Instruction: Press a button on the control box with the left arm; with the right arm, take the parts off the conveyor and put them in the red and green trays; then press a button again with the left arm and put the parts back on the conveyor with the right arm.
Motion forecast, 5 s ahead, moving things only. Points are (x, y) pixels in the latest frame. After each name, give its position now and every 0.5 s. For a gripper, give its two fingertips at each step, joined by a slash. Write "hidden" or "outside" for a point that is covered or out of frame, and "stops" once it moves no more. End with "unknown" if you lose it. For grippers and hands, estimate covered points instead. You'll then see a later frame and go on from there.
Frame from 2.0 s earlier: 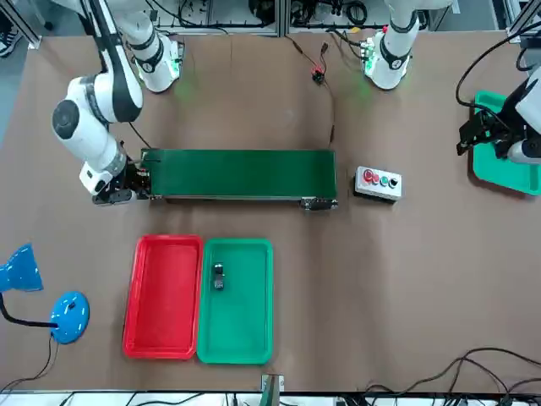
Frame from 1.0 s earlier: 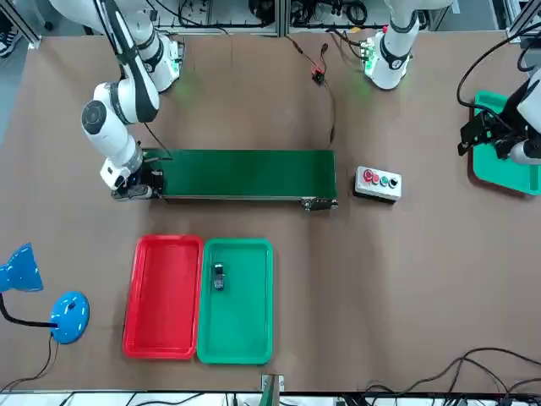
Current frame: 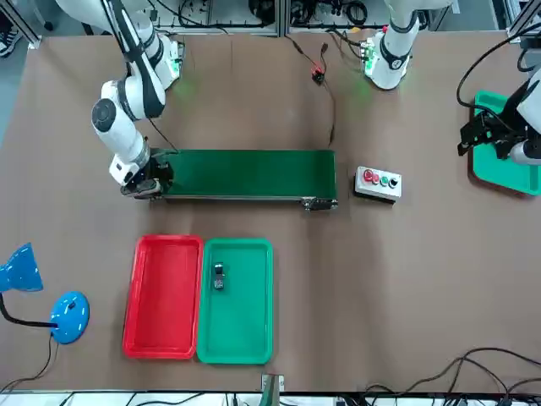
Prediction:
left gripper: (170, 180)/(146, 180) (189, 207)/(165, 204) (219, 237)/(195, 233) (224, 250)/(200, 247) (230, 262)/(206, 260) (234, 273)/(210, 271) (234, 275)/(210, 274) (230, 277)/(211, 276) (226, 277)/(213, 277) stops

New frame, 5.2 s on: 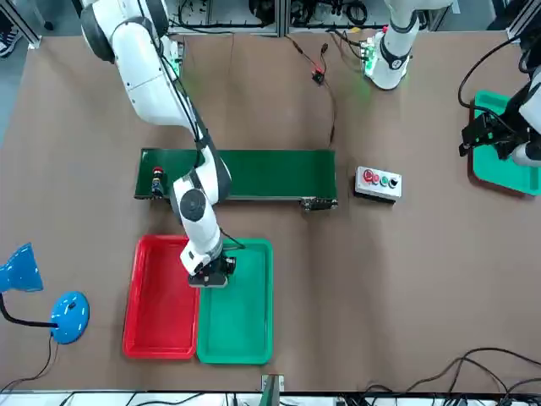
left gripper: (227, 273)/(214, 273) (232, 237)/(220, 236) (241, 209)/(230, 208) (255, 194)/(243, 194) (269, 179)/(257, 179) (273, 179)/(259, 179) (270, 189)/(252, 188) (266, 199)/(246, 197) (201, 237)/(178, 232) (131, 246)/(103, 237) (79, 207)/(43, 199)

